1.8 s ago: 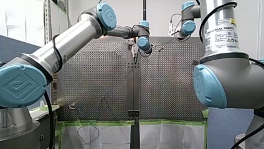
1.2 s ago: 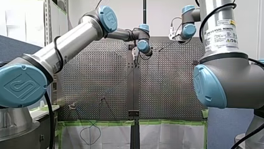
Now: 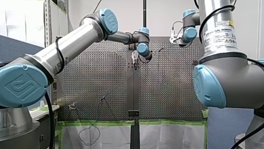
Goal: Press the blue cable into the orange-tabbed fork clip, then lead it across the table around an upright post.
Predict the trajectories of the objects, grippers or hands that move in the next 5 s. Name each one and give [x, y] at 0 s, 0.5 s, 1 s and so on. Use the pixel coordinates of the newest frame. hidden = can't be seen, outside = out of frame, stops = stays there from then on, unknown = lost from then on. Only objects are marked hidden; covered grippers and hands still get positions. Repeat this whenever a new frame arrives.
blue cable: [113, 93] [113, 93] [113, 93] [113, 93] [113, 92] [114, 92] [115, 91] [116, 89] [119, 88] [123, 88] [126, 87]
robot's right gripper: [182, 43] [184, 45] [184, 51] [183, 57] [182, 59] [181, 63] [181, 68] [182, 74] [184, 81] [186, 88] [191, 93]

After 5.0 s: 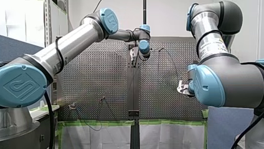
robot's left gripper: [147, 55] [147, 54] [147, 55] [147, 55] [146, 55] [146, 56] [149, 56] [147, 56] [150, 56] [153, 47] [156, 46]
robot's right gripper: [191, 93] [197, 99] [199, 103] [197, 105] [197, 103] stops

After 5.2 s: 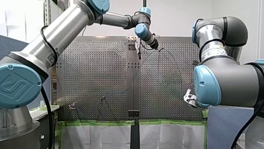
robot's left gripper: [156, 46] [153, 46] [152, 46] [152, 47] [153, 46] [150, 36] [144, 27] [139, 19] [136, 15] [135, 24] [136, 39]

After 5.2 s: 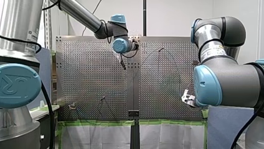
robot's left gripper: [136, 44] [133, 53] [126, 65] [118, 77] [110, 83] [111, 88] [111, 86] [108, 90] stops

